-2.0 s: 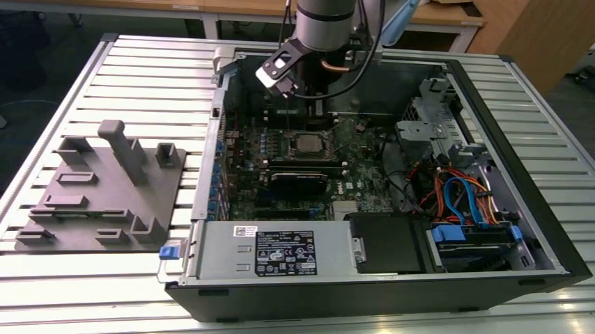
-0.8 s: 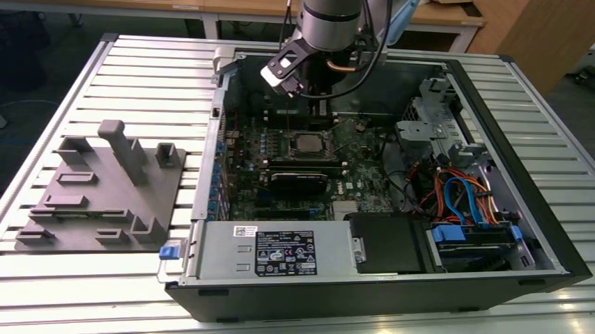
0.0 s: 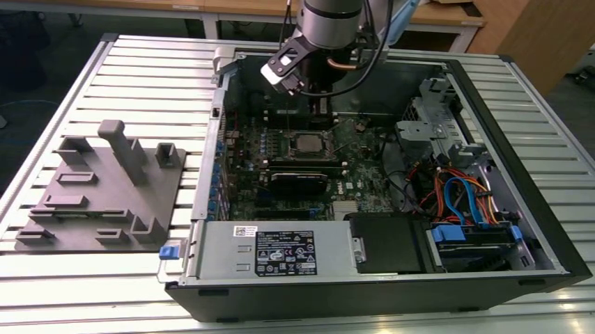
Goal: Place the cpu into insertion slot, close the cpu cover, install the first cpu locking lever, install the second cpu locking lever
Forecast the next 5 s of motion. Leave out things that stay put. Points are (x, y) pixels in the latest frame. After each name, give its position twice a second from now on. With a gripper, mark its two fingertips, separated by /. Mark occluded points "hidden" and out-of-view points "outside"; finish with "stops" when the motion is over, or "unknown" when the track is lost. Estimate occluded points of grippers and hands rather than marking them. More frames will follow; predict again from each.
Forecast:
gripper: (313, 133)/(313, 133) (314, 133)/(314, 133) (315, 133)/(315, 133) (315, 132)/(315, 132) (315, 132)/(315, 132) (316, 132)/(316, 132) (320, 132)/(320, 132) (323, 132)/(323, 131) (323, 130)/(323, 130) stops

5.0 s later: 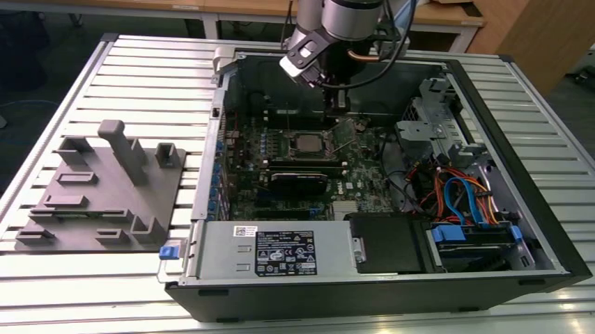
gripper: (327, 128)/(327, 128) (330, 128)/(330, 128) (331, 128)/(331, 128) (331, 128)/(331, 128) (333, 128)/(333, 128) (333, 128)/(333, 128) (333, 126)/(333, 126) (337, 126)/(337, 126) (339, 126)/(339, 126) stops

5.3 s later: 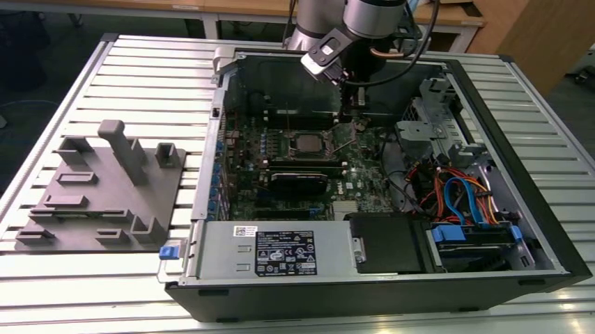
gripper: (342, 127)/(342, 126) (343, 127)/(343, 126) (346, 127)/(346, 127) (349, 127)/(349, 127) (351, 127)/(351, 127) (353, 127)/(352, 127) (353, 127)/(353, 127) (353, 127)/(353, 127) (354, 127)/(354, 127) (358, 127)/(358, 127) (362, 127)/(362, 127)

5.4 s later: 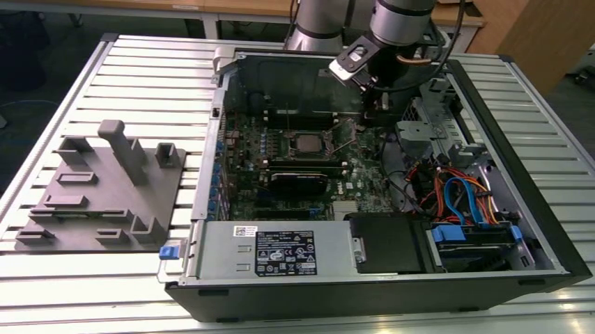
gripper: (362, 129)/(362, 129) (361, 131)/(361, 131) (358, 132)/(358, 132) (357, 133)/(357, 133) (357, 133)/(357, 133) (356, 133)/(356, 133) (354, 133)/(354, 133) (351, 133)/(351, 133) (348, 133)/(348, 133) stops

